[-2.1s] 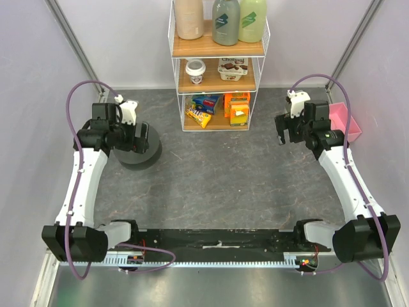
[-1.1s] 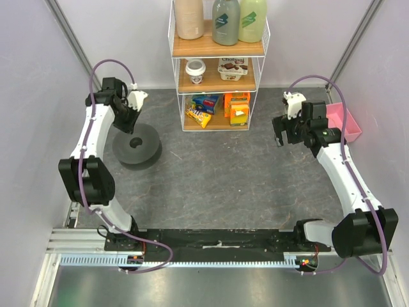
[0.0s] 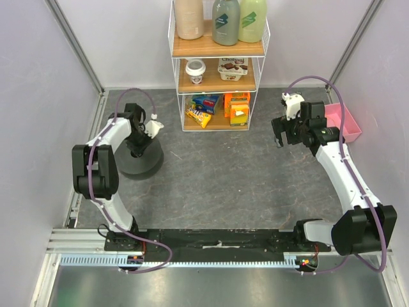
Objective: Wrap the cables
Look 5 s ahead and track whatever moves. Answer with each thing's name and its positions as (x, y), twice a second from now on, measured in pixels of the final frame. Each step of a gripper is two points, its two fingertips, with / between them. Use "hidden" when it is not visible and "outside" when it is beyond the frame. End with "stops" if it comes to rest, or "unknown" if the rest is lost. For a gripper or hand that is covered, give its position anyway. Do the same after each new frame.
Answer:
dark grey spool: (139, 156) (166, 172) (195, 184) (210, 188) stops
robot's left gripper: (141, 157)/(141, 157) (171, 172)/(171, 172) (201, 190)/(201, 190) (218, 179)/(218, 179) (204, 160)/(205, 160) (155, 133)/(171, 142) (151, 143)/(168, 143) (147, 134)/(165, 134) stops
robot's right gripper: (276, 139)/(297, 132) (276, 140)/(296, 133) (283, 138)/(304, 132) (291, 137)/(313, 132) (320, 114)/(345, 109) (335, 119)/(357, 110) (335, 120)/(351, 110) (328, 126)/(342, 117) (325, 128)/(339, 120) (325, 134)/(339, 125) (324, 134)/(329, 131)

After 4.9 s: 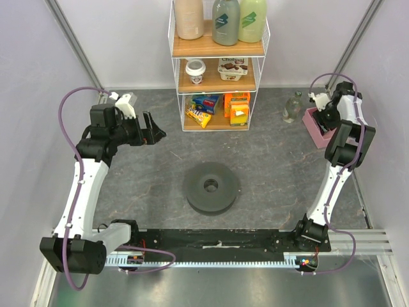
robot's left gripper: (147, 135)/(165, 134) (147, 134)/(165, 133) (147, 132)/(165, 131) (147, 132)/(165, 130) (147, 132)/(165, 130) (147, 132)/(165, 130) (147, 132)/(165, 130) (148, 130)/(165, 129) (147, 124)/(165, 124) (149, 119)/(166, 126) (158, 119)/(170, 137)
robot's right gripper: (323, 135)/(331, 130) (328, 131)/(328, 131) (335, 122)/(344, 118) (333, 132)/(341, 128) (333, 134)/(339, 130) (332, 137)/(338, 133) (331, 137)/(337, 134) (329, 137)/(330, 135) (339, 117)/(339, 117) (363, 70)/(363, 70) (319, 71)/(319, 71)

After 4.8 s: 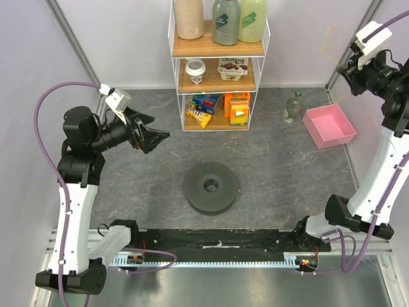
thin yellow cable: (339, 72) (256, 107) (243, 129) (230, 139) (229, 141) (232, 143) (228, 154) (222, 165) (223, 166) (223, 169) (221, 154)
robot's left gripper: (155, 118)/(169, 132) (160, 112)/(170, 132) (172, 107)/(178, 116) (190, 112)/(192, 116) (209, 120)/(209, 122) (167, 96)/(167, 96) (149, 105)/(160, 117) (176, 132)/(182, 143) (203, 146)/(205, 151) (209, 150)/(209, 151) (200, 140)/(200, 140)
robot's right gripper: (339, 68)/(339, 68) (280, 84)/(280, 84) (261, 108)/(261, 108) (248, 119)/(248, 119) (242, 123)/(242, 123) (247, 117)/(247, 117) (232, 130)/(232, 130) (231, 144)/(231, 144) (232, 144)/(232, 144) (233, 143)/(233, 143) (240, 135)/(240, 134)

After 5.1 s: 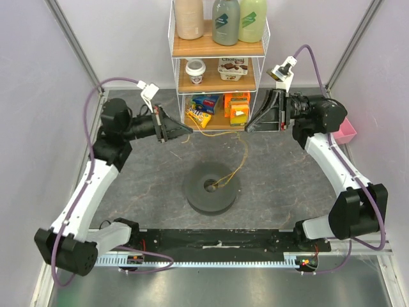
thin yellow cable: (221, 151) (202, 178) (187, 184) (187, 180) (184, 166) (179, 146) (169, 144) (168, 140) (156, 132) stops
robot's left gripper: (193, 130)/(193, 130) (167, 143)/(167, 143) (166, 152)/(166, 152) (165, 149)/(165, 149) (163, 137)/(163, 137) (152, 123)/(152, 123) (155, 109)/(155, 109) (153, 89)/(153, 89) (150, 74)/(150, 74) (150, 68)/(150, 68) (147, 64)/(147, 64)
robot's right gripper: (246, 130)/(244, 129) (275, 110)/(270, 114) (324, 73)/(324, 69) (273, 130)/(289, 118) (246, 180)/(251, 162) (226, 162)/(231, 145) (212, 158)/(220, 145) (209, 169)/(214, 150) (198, 163)/(205, 148) (190, 172)/(194, 154) (183, 170)/(188, 159)

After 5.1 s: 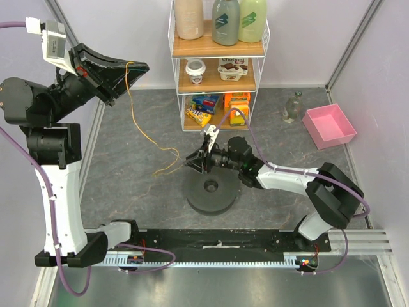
thin yellow cable: (155, 134) (155, 137) (152, 137) (154, 138) (172, 135) (207, 133) (225, 140) (229, 144) (230, 146) (230, 148) (228, 150)
robot's left gripper: (147, 64)/(147, 64) (147, 64)/(147, 64) (146, 62)/(146, 62) (144, 62)/(144, 62) (137, 73)/(137, 73) (133, 106)/(133, 106) (138, 129)/(138, 129) (137, 136)/(137, 136) (138, 141)/(138, 141) (138, 147)/(138, 147) (136, 151)/(136, 151)
robot's right gripper: (184, 163)/(186, 159) (181, 174)/(186, 159) (178, 183)/(181, 167) (176, 169)/(176, 169) (225, 138)/(225, 138) (280, 125)/(280, 125) (302, 133)/(302, 133) (310, 139)/(310, 139) (312, 143)/(312, 143) (312, 145)/(312, 145) (311, 148)/(311, 148)

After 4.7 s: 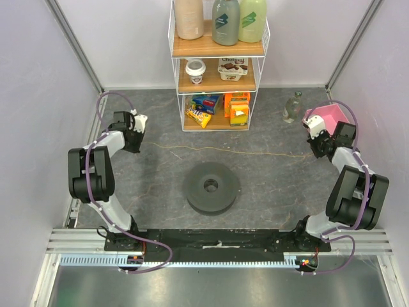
thin yellow cable: (229, 150) (228, 150) (233, 157) (236, 155) (240, 154) (242, 153) (242, 153) (242, 152) (229, 153) stops
robot's left gripper: (137, 150)/(137, 150) (134, 148)/(134, 148) (134, 139)/(148, 142) (172, 103)/(182, 115) (252, 123)/(256, 136) (274, 126)/(278, 138) (282, 131)/(282, 131) (275, 131)/(275, 131) (251, 128)/(251, 128) (248, 136)/(248, 136) (247, 138)/(247, 138)
robot's right gripper: (311, 147)/(311, 147) (310, 150)/(310, 150) (307, 129)/(307, 129) (290, 115)/(290, 115) (275, 106)/(275, 106) (267, 104)/(267, 104) (266, 103)/(266, 103) (273, 98)/(285, 96) (263, 130)/(271, 102) (242, 153)/(242, 124) (242, 151)/(243, 129)

